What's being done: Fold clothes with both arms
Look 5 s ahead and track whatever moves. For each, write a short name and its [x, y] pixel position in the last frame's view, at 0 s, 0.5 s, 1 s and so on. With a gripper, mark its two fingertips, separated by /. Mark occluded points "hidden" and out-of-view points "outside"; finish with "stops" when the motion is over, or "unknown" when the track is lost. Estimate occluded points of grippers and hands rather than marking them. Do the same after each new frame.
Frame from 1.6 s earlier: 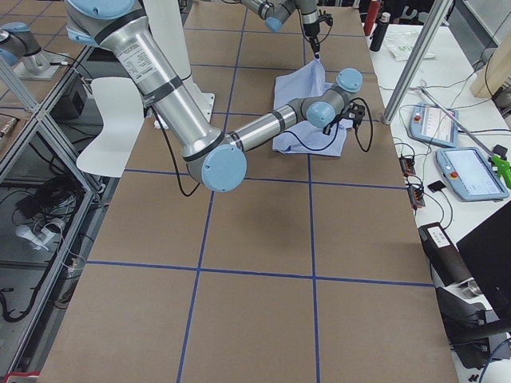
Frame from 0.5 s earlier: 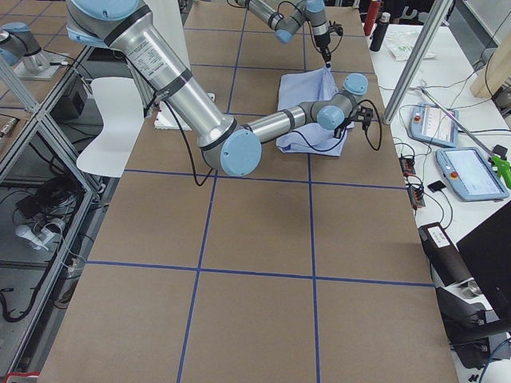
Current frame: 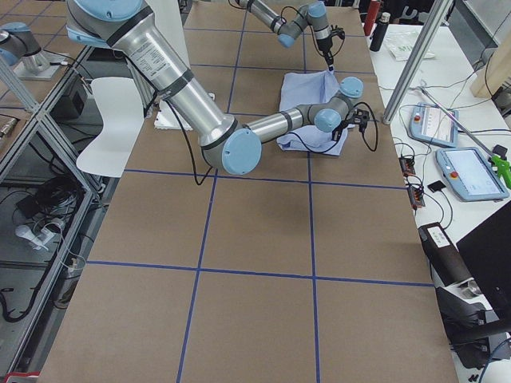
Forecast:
light blue shirt: [314, 114] [314, 114] [315, 114] [315, 114] [315, 114] [315, 114] [315, 114] [302, 119] [284, 127] [265, 135] [256, 138]
robot's left gripper: [331, 70]/[331, 71] [337, 60]/[341, 65] [338, 43]/[344, 48] [334, 35]/[340, 40] [333, 33]/[338, 37] [333, 32]/[338, 37] [333, 31]/[338, 36] [333, 31]/[338, 35] stops
robot's right gripper: [333, 139]/[333, 139] [335, 134]/[334, 140] [330, 119]/[328, 136] [300, 120]/[297, 137] [285, 131]/[281, 147] [282, 136]/[278, 149] [279, 138]/[277, 149] [274, 142]/[274, 142] [256, 145]/[256, 145] [216, 141]/[216, 141] [189, 129]/[188, 131]

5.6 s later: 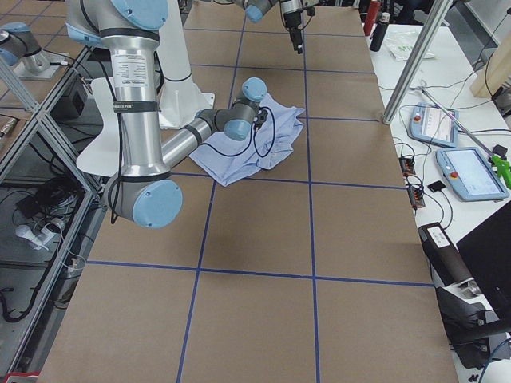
light blue shirt: [250, 139] [250, 139] [251, 139] [251, 139] [251, 139] [251, 139] [252, 138] [255, 137] [258, 136] [274, 127] [282, 123]
robot's left gripper: [297, 51]/[301, 54] [273, 76]/[277, 78] [272, 86]/[276, 90] [266, 90]/[271, 95] [262, 92]/[266, 98] [262, 94]/[266, 99] [263, 96]/[265, 99] [264, 97]/[265, 98] [278, 92]/[278, 92] [306, 88]/[306, 88] [323, 88]/[323, 88]
robot's right gripper: [235, 113]/[226, 129] [268, 96]/[260, 115] [273, 93]/[265, 112] [273, 93]/[265, 112] [273, 93]/[266, 112] stops

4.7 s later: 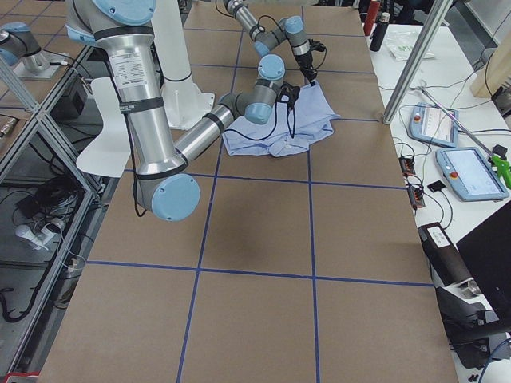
robot's left gripper: [313, 86]/[313, 86] [328, 92]/[328, 92] [334, 93]/[335, 93] [326, 80]/[331, 82] [312, 64]/[317, 66] stops
robot's right gripper: [274, 96]/[266, 115] [274, 97]/[266, 116] [274, 97]/[268, 116] [273, 102]/[270, 120] [272, 105]/[273, 120] [270, 115]/[274, 127] [265, 122]/[270, 133] [265, 127]/[271, 137] [267, 131]/[274, 141] [273, 140]/[280, 150] [277, 155]/[285, 165]

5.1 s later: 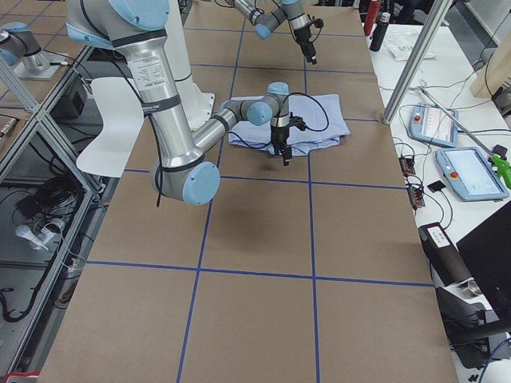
robot's left gripper: [310, 63]/[315, 65] [305, 64]/[310, 66] [274, 78]/[280, 78] [247, 89]/[253, 90] [233, 95]/[239, 98] [231, 98]/[236, 102] [235, 99]/[239, 102] [236, 99]/[239, 102] [236, 101]/[238, 103] [238, 100]/[238, 100] [239, 99]/[239, 99]
robot's right gripper: [277, 155]/[286, 165] [273, 135]/[281, 147] [267, 114]/[272, 129] [264, 105]/[266, 122] [261, 101]/[263, 118] [260, 100]/[263, 117] [261, 99]/[263, 117] [260, 100]/[263, 117] [260, 100]/[262, 118] [260, 101]/[262, 119] [258, 102]/[254, 119]

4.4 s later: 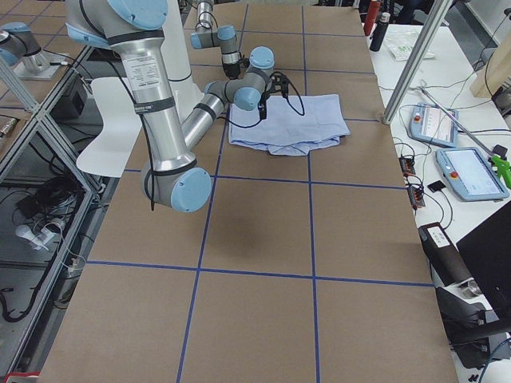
robot's right gripper: [260, 101]/[262, 118] [260, 100]/[257, 118] [251, 110]/[244, 125] [249, 118]/[241, 130] [248, 123]/[240, 135] [245, 127]/[237, 139] [242, 130]/[235, 142] [241, 131]/[234, 142] [240, 132]/[233, 143] [238, 136]/[235, 141] [237, 137]/[237, 137]

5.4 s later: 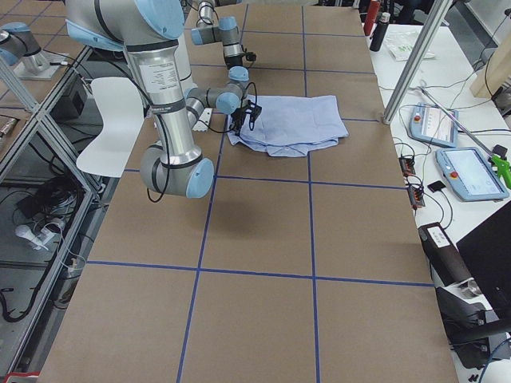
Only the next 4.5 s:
light blue shirt: [286, 124] [280, 124] [274, 124] [276, 124] [286, 124] [295, 123] [305, 126] [313, 126] [320, 125] [327, 123]
robot's left gripper: [241, 97]/[241, 97] [239, 95]/[239, 95] [229, 94]/[229, 94] [236, 90]/[236, 90] [266, 81]/[266, 81] [290, 87]/[290, 87] [300, 86]/[300, 86] [306, 96]/[306, 96] [315, 91]/[315, 91] [322, 84]/[322, 84]
robot's right gripper: [238, 135]/[237, 135] [231, 129]/[231, 129] [218, 126]/[218, 127] [231, 121]/[231, 122] [254, 116]/[254, 117] [288, 114]/[288, 114] [309, 119]/[309, 119] [316, 122]/[316, 122] [323, 116]/[323, 116] [333, 112]/[332, 113]

